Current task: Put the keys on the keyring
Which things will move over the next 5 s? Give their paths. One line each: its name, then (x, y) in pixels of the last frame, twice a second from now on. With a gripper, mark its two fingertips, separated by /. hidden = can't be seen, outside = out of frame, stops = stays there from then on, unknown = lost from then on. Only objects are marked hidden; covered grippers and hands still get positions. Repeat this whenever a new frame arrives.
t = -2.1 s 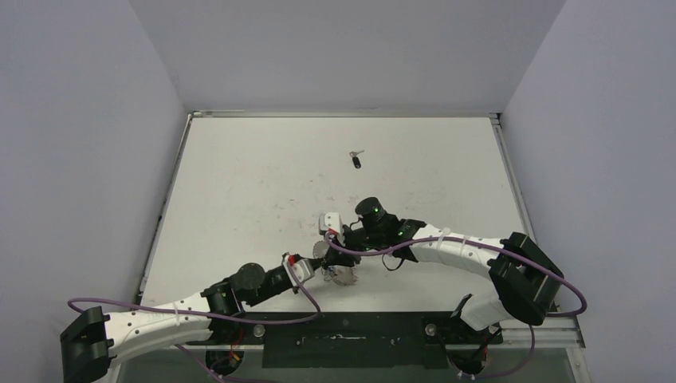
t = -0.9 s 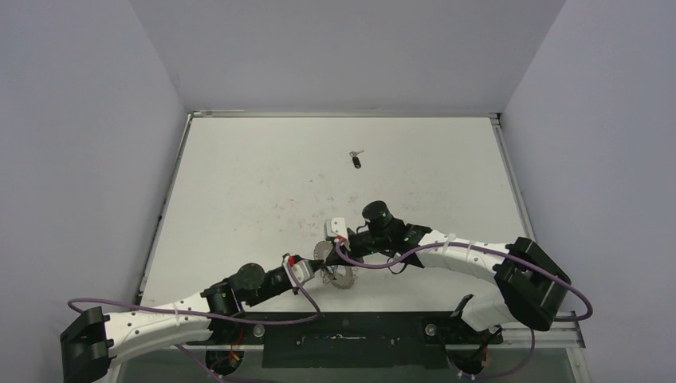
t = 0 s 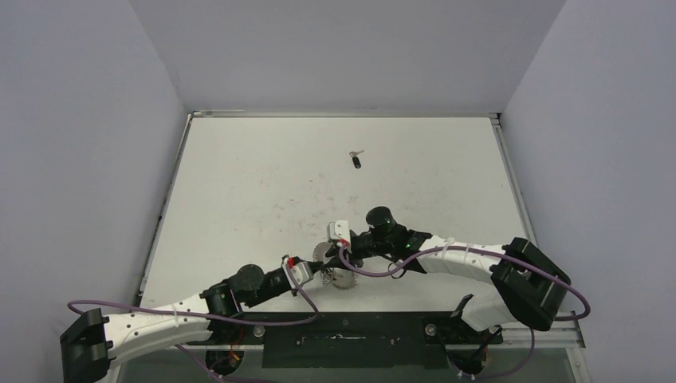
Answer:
robot's left gripper: (323, 263)/(324, 265) (325, 261)/(325, 263) (325, 261)/(326, 263) (321, 259)/(323, 263) (315, 255)/(320, 266) (319, 246)/(327, 263) (325, 255)/(328, 262) (326, 259)/(326, 261) (320, 259)/(321, 261) stops

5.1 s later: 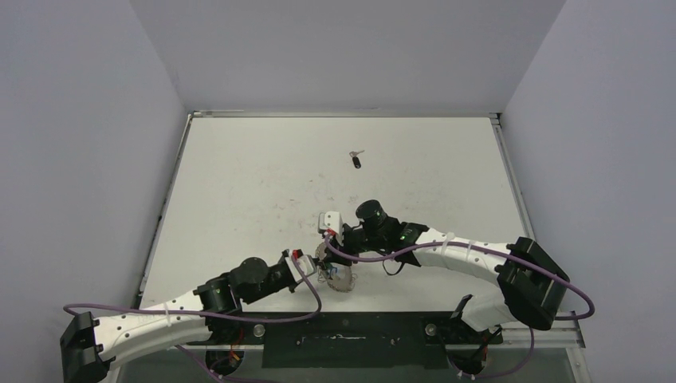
large metal keyring disc: (335, 268) (336, 268) (336, 267) (337, 267) (338, 266) (336, 267) (333, 270) (333, 270) (333, 270) (333, 270) (324, 277)
key with blue tag: (332, 271) (330, 272) (330, 272) (331, 273) (331, 272) (328, 273) (324, 274) (323, 274) (322, 274) (322, 274) (318, 280)
key with black tag: (324, 268) (324, 268) (325, 268) (327, 267) (327, 266) (323, 266) (316, 268) (316, 268) (315, 270) (315, 270) (308, 275)
robot's left gripper: (319, 259)/(320, 261) (319, 260)/(320, 262) (318, 261)/(319, 263) (320, 261)/(321, 263) (321, 260)/(322, 262) (313, 254)/(320, 263) (294, 245)/(317, 256) (297, 248)/(317, 251) (316, 250)/(333, 255) (309, 252)/(327, 257) (290, 263)/(310, 266)
robot's right gripper: (325, 258)/(325, 250) (324, 259)/(324, 253) (324, 261)/(324, 251) (332, 258)/(337, 235) (335, 259)/(339, 240) (353, 208)/(378, 194) (359, 217)/(384, 211) (362, 243)/(382, 236) (356, 262)/(369, 258) (356, 269)/(365, 268) (343, 284)/(353, 281)

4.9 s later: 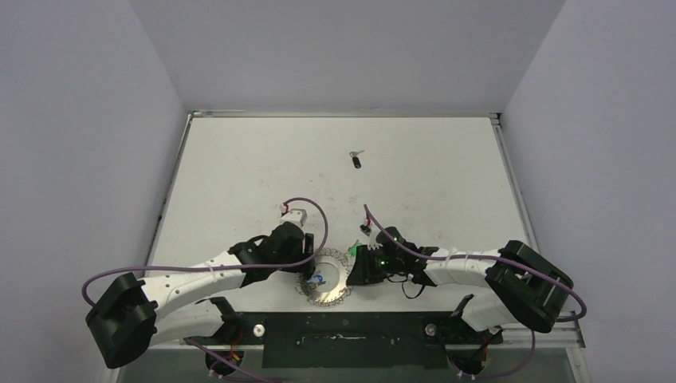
large metal keyring disc: (324, 276) (325, 278) (327, 279) (327, 269) (326, 268) (326, 266) (327, 264) stops
key with blue tag: (318, 279) (316, 281) (319, 282) (318, 268) (317, 266) (318, 265) (319, 263) stops
key with black tag: (308, 275) (308, 275) (312, 275) (315, 260) (314, 257) (315, 257) (316, 255) stops
robot's left gripper: (294, 259)/(312, 262) (285, 271)/(305, 271) (301, 267)/(310, 266) (309, 246)/(317, 247) (280, 243)/(306, 244) (281, 265)/(303, 262) (279, 263)/(299, 259) (280, 265)/(296, 262) (282, 266)/(294, 264) (282, 269)/(293, 267) (292, 268)/(303, 265)
robot's right gripper: (347, 282)/(352, 281) (347, 273)/(364, 268) (349, 270)/(363, 267) (345, 255)/(354, 253) (347, 247)/(355, 244) (331, 241)/(342, 235) (323, 246)/(335, 237) (334, 240)/(341, 235) (330, 238)/(345, 227) (321, 240)/(334, 231) (328, 255)/(341, 247)

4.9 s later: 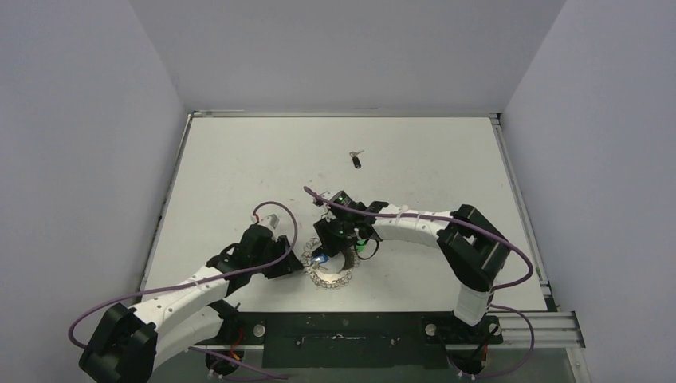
key with blue tag: (321, 260) (322, 260) (323, 262) (332, 268) stops
robot's left gripper: (291, 269)/(301, 266) (300, 267)/(309, 264) (315, 276)/(318, 275) (323, 271)/(334, 274) (302, 266)/(314, 267) (310, 273)/(315, 272) (318, 279)/(319, 279) (304, 279)/(310, 279) (297, 269)/(306, 269) stops
robot's right gripper: (326, 253)/(339, 244) (335, 263)/(346, 255) (337, 265)/(348, 256) (339, 259)/(353, 249) (342, 259)/(357, 250) (343, 262)/(360, 251) (343, 261)/(360, 251) (339, 246)/(351, 239) (329, 239)/(334, 236) (325, 240)/(330, 236) (324, 244)/(329, 240)

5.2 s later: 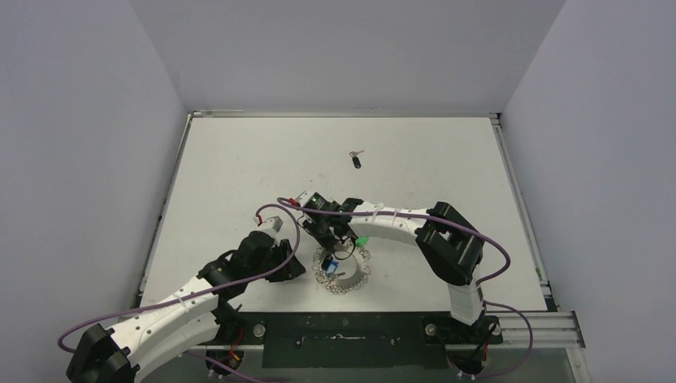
key with black tag: (326, 262) (327, 263) (327, 263) (327, 263) (327, 263) (328, 263) (328, 262) (328, 261) (328, 260) (329, 266) (333, 278)
robot's left gripper: (294, 270)/(303, 269) (294, 272)/(303, 271) (293, 274)/(302, 273) (293, 274)/(302, 273) (293, 274)/(302, 273) (295, 261)/(308, 259) (296, 254)/(310, 250) (297, 250)/(311, 245) (295, 248)/(309, 243) (290, 245)/(303, 242) (293, 235)/(303, 241)

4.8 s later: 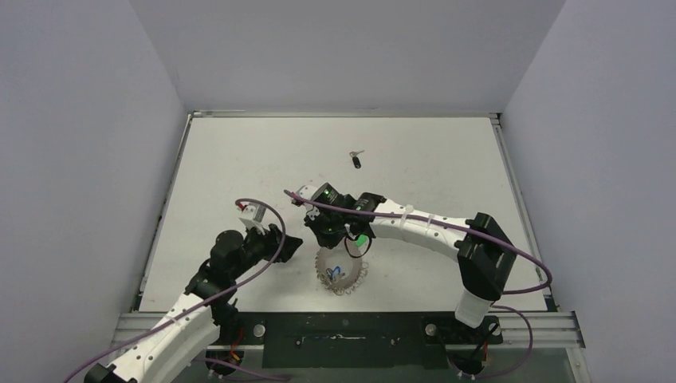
key with blue tag: (336, 274) (344, 282) (346, 290) (348, 297) (350, 304) (343, 314) (343, 314) (343, 314) (341, 312) (337, 308) (337, 308)
key with black tag: (331, 276) (337, 280) (340, 287) (344, 294) (347, 300) (315, 307) stops
robot's left gripper: (289, 236)/(301, 239) (306, 238)/(314, 248) (326, 251)/(329, 261) (331, 257)/(331, 259) (329, 255)/(330, 257) (319, 245)/(323, 252) (298, 262)/(309, 262) stops
robot's right gripper: (321, 243)/(323, 241) (327, 250)/(328, 248) (329, 257)/(329, 255) (329, 259)/(330, 257) (327, 257)/(335, 238) (340, 250)/(356, 226) (335, 259)/(349, 248) (322, 269)/(331, 263) (318, 260)/(324, 256) (315, 252)/(324, 247) (313, 251)/(319, 248)

